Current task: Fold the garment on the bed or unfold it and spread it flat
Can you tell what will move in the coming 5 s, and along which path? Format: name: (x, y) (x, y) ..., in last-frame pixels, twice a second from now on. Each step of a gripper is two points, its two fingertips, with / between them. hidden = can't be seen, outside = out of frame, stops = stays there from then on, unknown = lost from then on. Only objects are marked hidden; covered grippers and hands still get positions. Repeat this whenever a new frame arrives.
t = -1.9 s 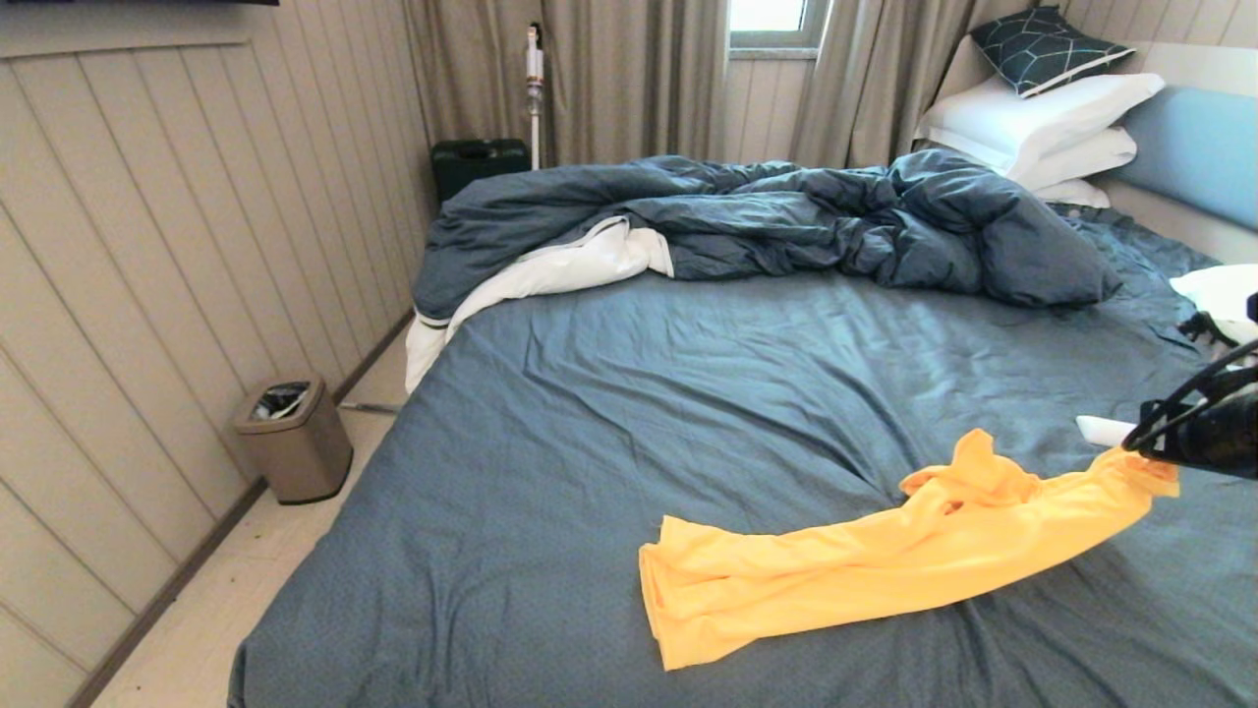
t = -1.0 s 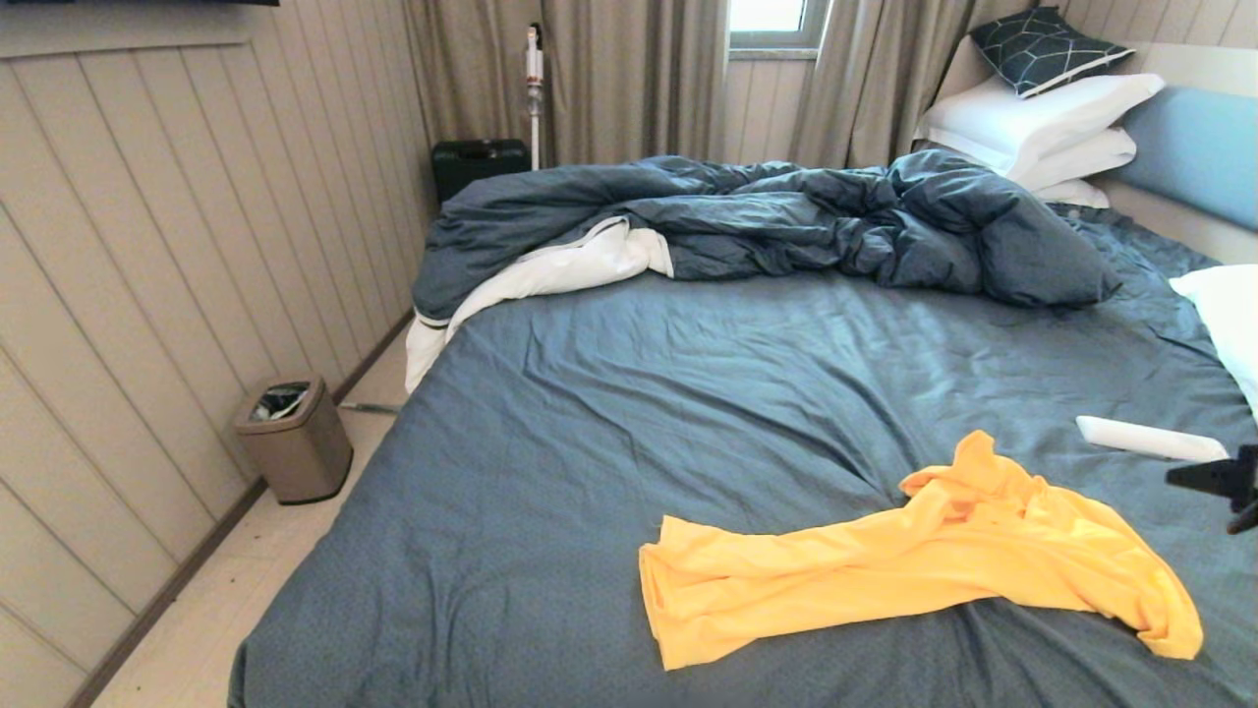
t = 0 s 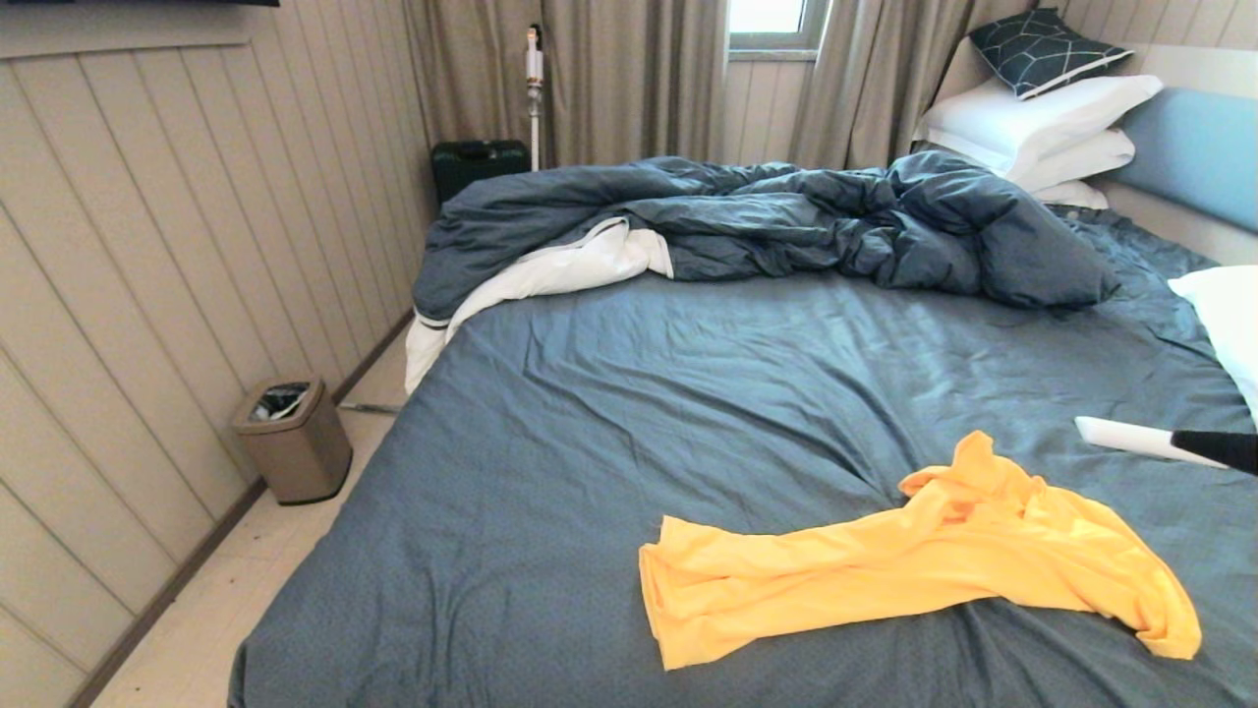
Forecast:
robot's left gripper: outside outside outside outside (96, 614)/(99, 615) (469, 614)/(470, 615) (547, 641)/(549, 642) (600, 623)/(644, 632) (638, 623)/(719, 640) (648, 617)/(739, 632) (636, 608)/(728, 621)
robot's right gripper: (1170, 433)/outside (1100, 446)/(1194, 468) (1053, 461)/(1151, 479) (1028, 467)/(1126, 488) (1031, 438)/(1127, 459) (1016, 417)/(1104, 438) (1041, 416)/(1057, 419) (1046, 413)/(1049, 414) stops

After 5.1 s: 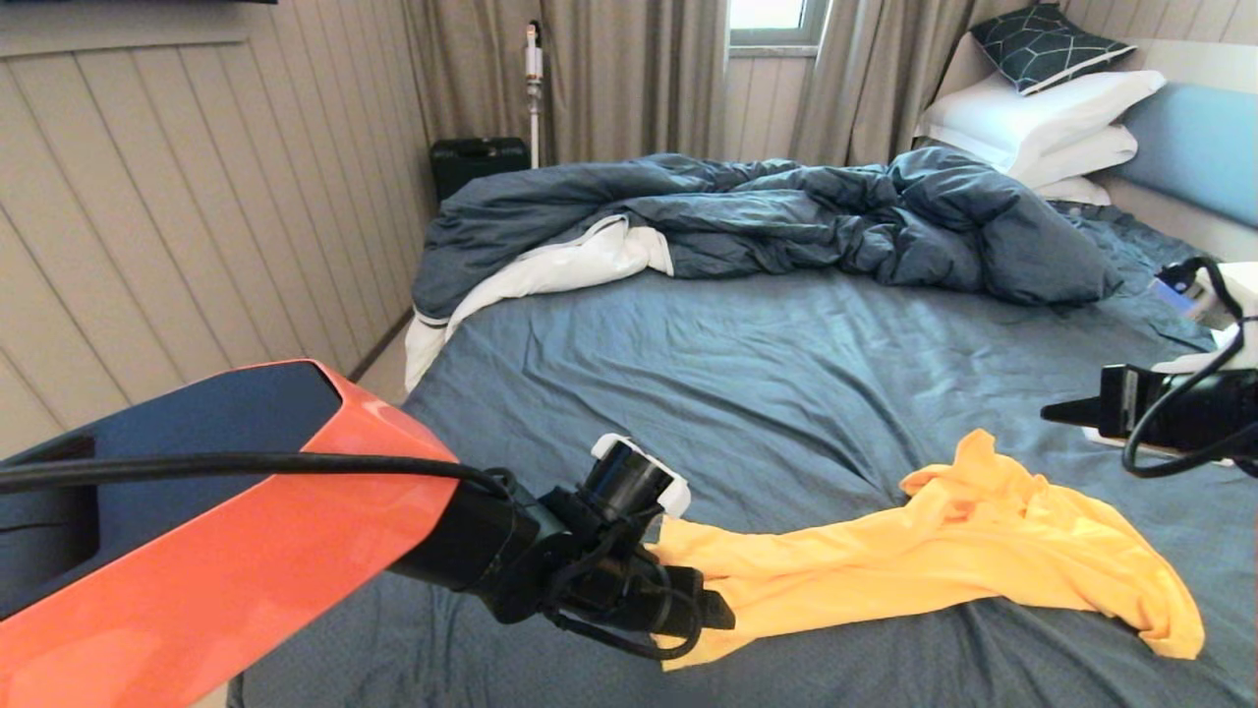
yellow T-shirt: (930, 557) (930, 557) (930, 558) (893, 560) (836, 559) (776, 557) (715, 555) stops
robot's left gripper: (635, 606)/(726, 618) (643, 593)/(715, 602) (674, 603)/(677, 604) (611, 569)/(614, 569) (499, 535)/(502, 534) (409, 548)/(412, 547) (399, 551)/(406, 550) (373, 547)/(425, 542) (312, 493)/(379, 479) (443, 473)/(446, 473) (466, 500)/(468, 501)
robot's right gripper: (1039, 411)/(1041, 412) (1032, 413)/(1035, 413) (1033, 412)/(1036, 413) (1028, 416)/(1031, 417) (1021, 420)/(1024, 421) (1012, 424)/(1015, 424) (1004, 426)/(1007, 426) (983, 421)/(1025, 431) (948, 424)/(1013, 438) (916, 432)/(919, 432) (907, 443)/(909, 444)

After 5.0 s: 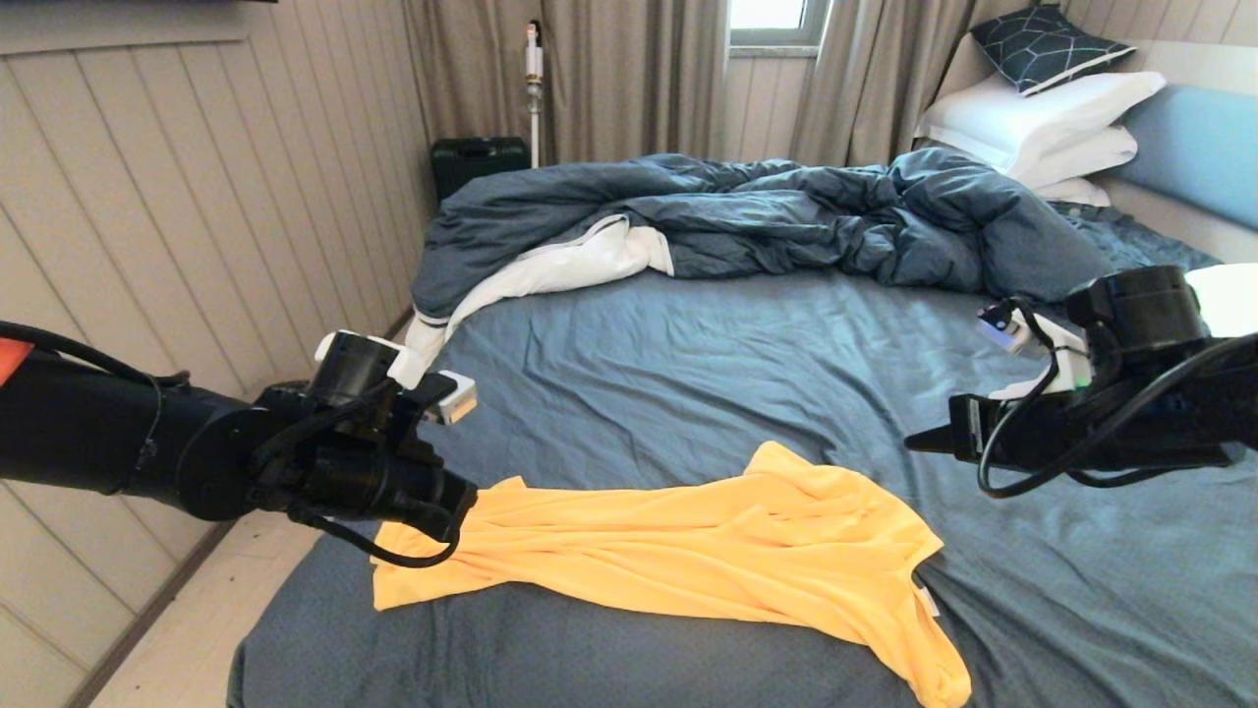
robot's left gripper: (466, 500)/(468, 501) (467, 475)/(491, 491) (460, 497)/(509, 535) (456, 508)/(514, 554) (469, 517)/(507, 548) (486, 510)/(487, 511) (479, 519)/(480, 520) (468, 521)/(501, 555) (472, 515)/(520, 564) (485, 525)/(512, 553) (488, 532)/(490, 534)
robot's right gripper: (907, 443)/(909, 444) (902, 448)/(904, 449) (901, 456)/(903, 456) (899, 461)/(901, 461) (903, 462)/(905, 462) (902, 463)/(904, 464) stops

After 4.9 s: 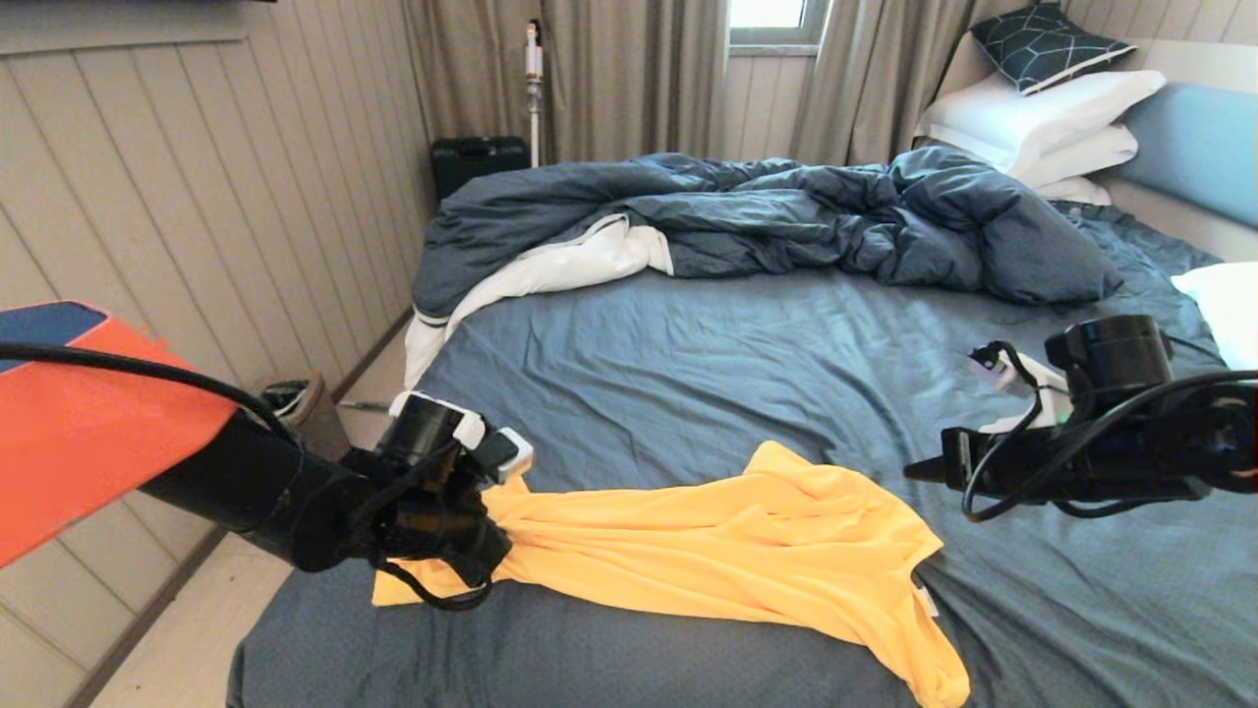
robot's left gripper: (491, 532)/(494, 534) (476, 569)/(478, 572) (490, 585)/(492, 588) (491, 566)/(503, 579) (466, 539)/(511, 590) (472, 470)/(519, 512) (500, 503)/(501, 504) (488, 513)/(489, 514) (481, 484)/(506, 522) (479, 484)/(516, 540) (488, 501)/(515, 542)

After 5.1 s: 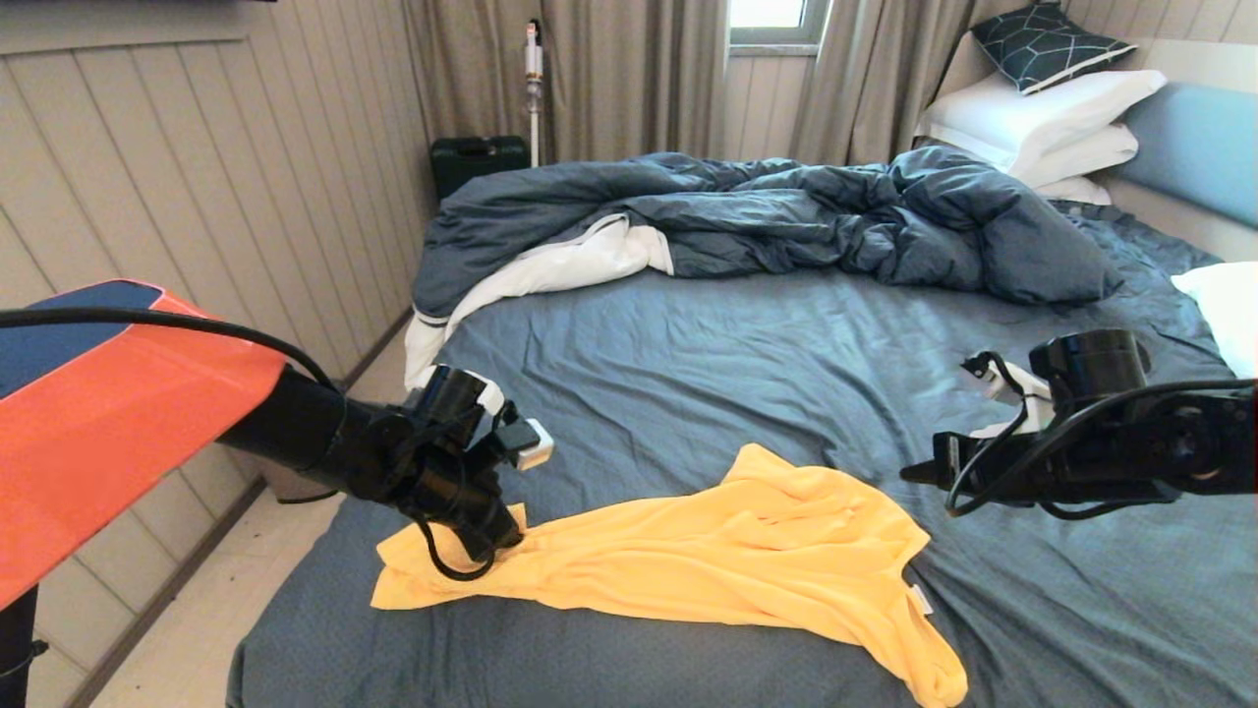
yellow T-shirt: (708, 561) (700, 555) (692, 549) (686, 538) (681, 534) stops
robot's left gripper: (490, 502)/(514, 538) (491, 486)/(492, 487) (479, 441)/(480, 442) (458, 416)/(459, 417) (449, 413)/(450, 414) (437, 421)/(452, 432) (415, 405)/(454, 434) (399, 401)/(449, 438) (408, 435)/(461, 486) (449, 464)/(474, 494) (472, 517)/(473, 519)

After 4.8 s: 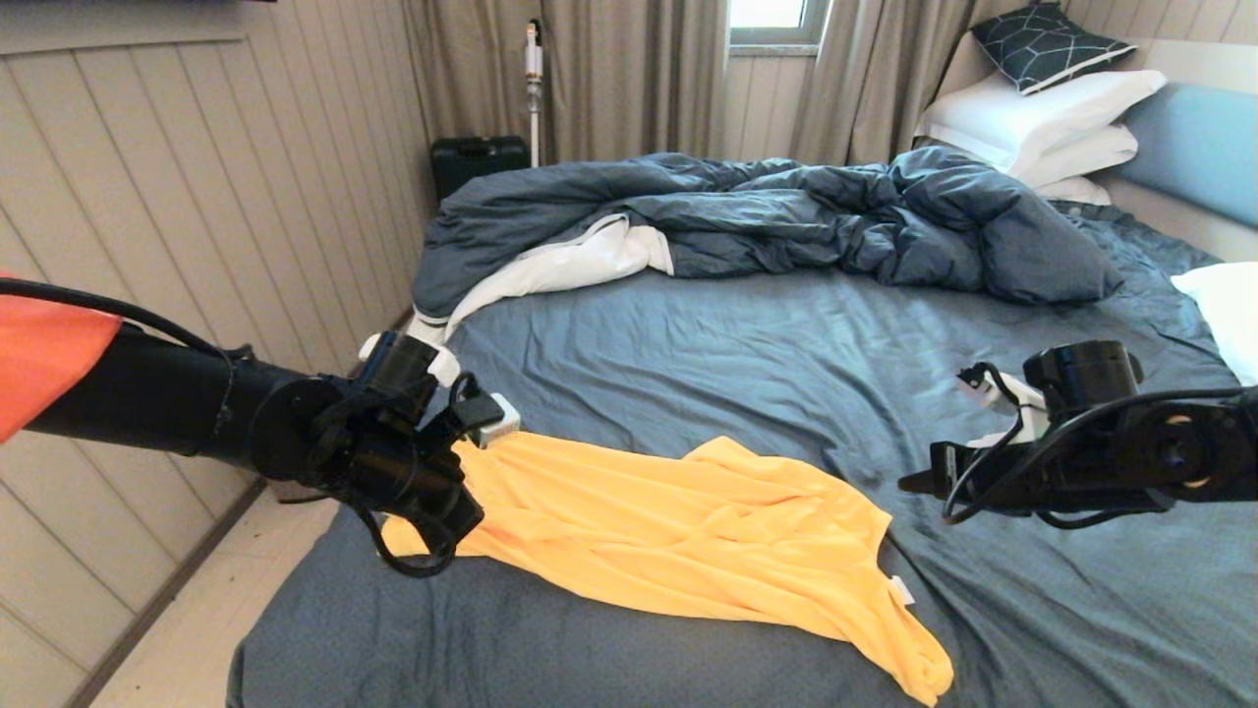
yellow T-shirt: (676, 533) (676, 533) (676, 533) (676, 533) (672, 534) (654, 541) (640, 552) (634, 558) (629, 563) stops
robot's left gripper: (470, 509)/(471, 510) (464, 506)/(483, 537) (474, 491)/(506, 547) (480, 509)/(501, 545) (474, 551)/(475, 552) (463, 666)/(464, 668) outside outside outside (483, 703)/outside (454, 602)/(457, 603)

